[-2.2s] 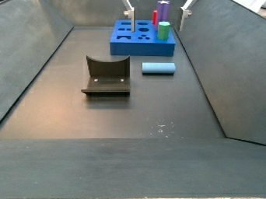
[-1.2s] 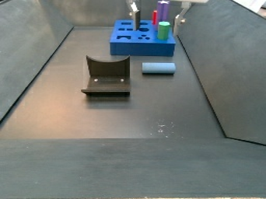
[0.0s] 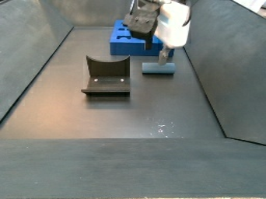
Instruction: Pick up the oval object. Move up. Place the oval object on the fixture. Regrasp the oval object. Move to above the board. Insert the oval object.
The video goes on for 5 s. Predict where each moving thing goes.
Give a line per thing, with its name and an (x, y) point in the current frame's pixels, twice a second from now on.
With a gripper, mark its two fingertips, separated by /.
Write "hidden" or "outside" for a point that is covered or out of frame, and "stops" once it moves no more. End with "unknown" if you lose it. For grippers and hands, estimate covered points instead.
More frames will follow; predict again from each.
light blue oval peg: (159, 68) (159, 68) (159, 68) (159, 68) (160, 68) (161, 65) (162, 55) (164, 40) (164, 25) (161, 11) (149, 5)
gripper: (148, 50)/(160, 63) (151, 58)/(156, 72) (160, 64)/(162, 78) (161, 68)/(162, 74) (161, 68)/(163, 75) (163, 67)/(164, 73) (164, 56)/(165, 62) (166, 41)/(167, 47) (169, 23)/(171, 28) (167, 10)/(170, 14) (149, 8)/(157, 12)

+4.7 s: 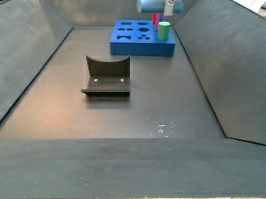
light blue oval peg: (160, 5) (142, 4) (126, 5) (115, 10) (107, 17) (107, 31) (109, 48) (108, 65) (108, 71) stops
gripper: (159, 9)/(165, 13) (141, 8)/(151, 12) (122, 7)/(134, 11) (103, 18)/(118, 22) (97, 18)/(113, 20) (99, 17)/(115, 18) (101, 39)/(116, 39) (96, 69)/(119, 68) (88, 48)/(120, 47) (86, 31)/(120, 29) (88, 5)/(122, 1)

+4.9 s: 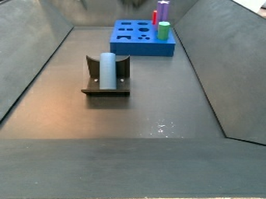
light blue oval peg: (108, 71) (108, 71) (108, 71) (108, 71) (108, 71) (108, 71) (108, 71) (108, 71) (108, 70) (102, 52) (91, 18)
gripper: (87, 6)/(121, 2) (87, 8)/(121, 3) (87, 10)/(122, 4) (86, 9)/(122, 5) (86, 6)/(123, 4) (86, 5)/(124, 4) (92, 35)/(126, 31) (95, 57)/(126, 53) (101, 67)/(119, 66) (95, 48)/(110, 48) (83, 8)/(103, 9)

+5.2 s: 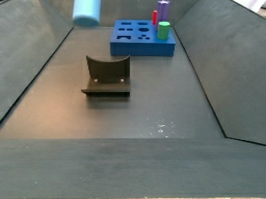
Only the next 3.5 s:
light blue oval peg: (87, 3) (113, 0) hidden hidden hidden (136, 0) (139, 6) (142, 10)
gripper: outside outside outside outside outside outside outside/(143, 0) (138, 6)/(147, 7)

